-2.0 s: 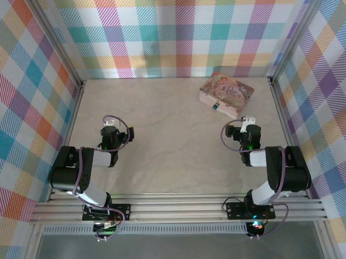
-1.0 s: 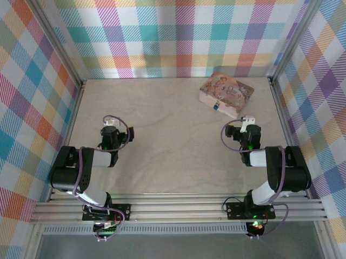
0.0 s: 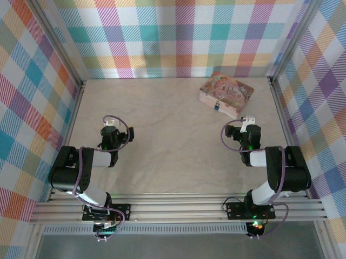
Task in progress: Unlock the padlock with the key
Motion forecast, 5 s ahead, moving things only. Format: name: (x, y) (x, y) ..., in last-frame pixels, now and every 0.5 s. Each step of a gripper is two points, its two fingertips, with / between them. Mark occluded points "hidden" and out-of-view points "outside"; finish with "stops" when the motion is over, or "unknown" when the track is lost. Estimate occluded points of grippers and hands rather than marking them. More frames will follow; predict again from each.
pink illustrated tin box: (226, 95) (226, 95) (226, 95) (226, 95) (211, 103) (203, 117) (203, 117) (200, 116) (183, 113) (156, 110) (151, 110)
small blue padlock: (217, 107) (218, 107) (216, 106) (216, 106) (203, 114) (196, 131) (196, 131) (194, 130) (181, 128) (161, 125) (155, 125)
robot's left gripper: (110, 129)/(128, 127) (111, 129)/(129, 128) (112, 122)/(129, 118) (134, 138)/(148, 134) (135, 141)/(150, 137) (139, 135)/(153, 131) (165, 112)/(176, 109) (178, 111)/(184, 109) (155, 120)/(160, 117) (134, 123)/(139, 119) (128, 117)/(135, 112)
robot's right gripper: (231, 124)/(249, 125) (231, 124)/(249, 125) (231, 90)/(246, 92) (209, 96)/(222, 97) (195, 108)/(206, 106) (188, 121)/(200, 120) (218, 114)/(233, 122) (216, 120)/(224, 127) (193, 113)/(201, 117) (166, 98)/(174, 102) (164, 104)/(174, 108)

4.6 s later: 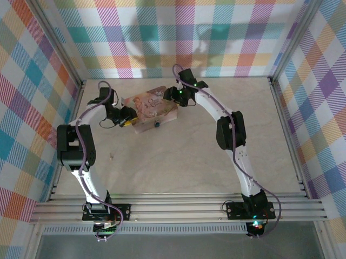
small silver key on a ring: (111, 156) (111, 156) (111, 156) (111, 156) hidden (113, 157) (122, 150) (136, 123) (143, 121) (147, 125) (148, 127)
robot's left gripper: (132, 122)/(137, 118) (126, 116)/(135, 110) (97, 131)/(112, 122) (106, 162)/(114, 156) (110, 162)/(117, 158) (111, 158)/(114, 156) (121, 149)/(121, 149) (137, 120)/(137, 120) (147, 121)/(147, 121) (146, 125)/(146, 125) (142, 126)/(146, 124)
robot's right gripper: (164, 99)/(173, 103) (162, 105)/(174, 109) (168, 101)/(182, 106) (177, 123)/(190, 128) (175, 121)/(188, 126) (174, 121)/(188, 126) (178, 125)/(186, 132) (168, 125)/(175, 123) (149, 135)/(153, 127) (144, 131)/(147, 126) (144, 129)/(144, 129)

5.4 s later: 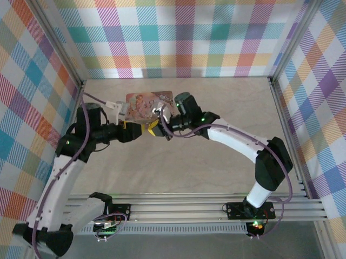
small silver key on a ring: (145, 129) (157, 131) (161, 131) (158, 134) (158, 137) (156, 133) (154, 129) (154, 124) (155, 122) stops
robot's left gripper: (136, 125)/(144, 127) (149, 128)/(155, 131) (154, 128)/(159, 131) (149, 130)/(156, 133) (153, 133)/(158, 136) (158, 136)/(158, 136) (151, 136)/(151, 136) (152, 124)/(152, 124) (153, 122)/(153, 122) (154, 123)/(154, 123) (152, 124)/(156, 120)
robot's right gripper: (150, 130)/(150, 130) (159, 139)/(159, 139) (158, 139)/(158, 139) (159, 140)/(159, 140) (160, 142)/(160, 141) (160, 142)/(160, 141) (171, 122)/(176, 121) (161, 121)/(164, 123) (156, 119)/(157, 120) stops

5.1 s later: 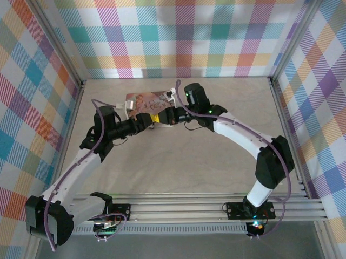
small silver key on a ring: (156, 120) (162, 130) (161, 131) (161, 132) (161, 132) (158, 132) (145, 140) (138, 149) (136, 154) stops
robot's left gripper: (149, 121)/(154, 118) (153, 128)/(156, 130) (156, 128)/(158, 129) (159, 129)/(160, 131) (160, 132)/(160, 132) (159, 129)/(159, 129) (139, 143)/(139, 143) (135, 151)/(135, 151) stops
robot's right gripper: (156, 119)/(156, 119) (164, 125)/(164, 124) (161, 125)/(161, 125) (161, 125)/(161, 125) (163, 123)/(166, 121) (162, 121)/(164, 120) (153, 132)/(162, 131) (148, 135)/(158, 134) (144, 129)/(154, 128) (146, 128)/(155, 127) (150, 128)/(158, 127)

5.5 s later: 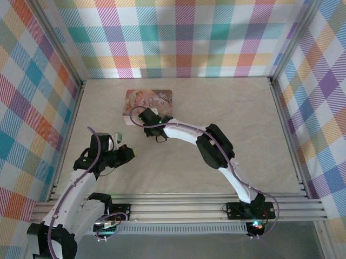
pink illustrated tin box: (148, 107) (148, 107) (148, 107) (148, 107) (148, 105) (148, 106) (149, 108) (152, 114) (156, 119) stops
small blue padlock: hidden (145, 124) (147, 123) hidden hidden hidden hidden hidden (160, 139) hidden hidden
small silver key on a ring: (135, 152) (137, 147) (136, 148) (136, 151) (136, 150) (136, 148) (137, 147) (139, 147) stops
robot's left gripper: (134, 154)/(134, 154) (136, 150)/(136, 150) (134, 151)/(134, 151) (135, 151)/(135, 151) (135, 151)/(135, 151) (134, 151)/(134, 151) (135, 150)/(135, 150) (140, 148)/(140, 148) (141, 149)/(141, 149) stops
robot's right gripper: (151, 128)/(153, 128) (152, 128)/(153, 127) (146, 126)/(156, 124) (144, 124)/(154, 121) (143, 122)/(152, 120) (146, 121)/(149, 121) (150, 125)/(151, 125) (158, 126)/(158, 126) (163, 138)/(163, 138) (161, 139)/(170, 137) (157, 136)/(167, 133)

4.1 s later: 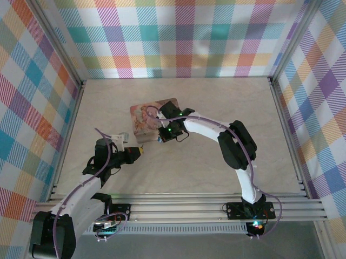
small blue padlock: (160, 139) hidden hidden hidden hidden hidden (160, 130) (159, 130) (158, 131) (160, 130) (162, 129)
small silver key on a ring: (143, 148) (142, 148) (141, 148) (141, 148) (142, 148) (145, 147) (149, 145) (151, 142) (154, 139) stops
robot's left gripper: (141, 150)/(141, 150) (140, 151)/(140, 151) (140, 151)/(140, 151) (140, 151)/(140, 151) (140, 151)/(140, 151) (144, 150)/(144, 150) (145, 147)/(145, 147) (148, 145)/(148, 145) (153, 141)/(153, 141) stops
robot's right gripper: (163, 138)/(163, 138) (162, 139)/(170, 137) (157, 136)/(167, 133) (158, 136)/(166, 134) (160, 135)/(163, 134) (159, 133)/(163, 133) (157, 131)/(160, 131) (156, 129)/(158, 130) (156, 129)/(158, 130) (157, 130)/(160, 131) (160, 128)/(163, 129)

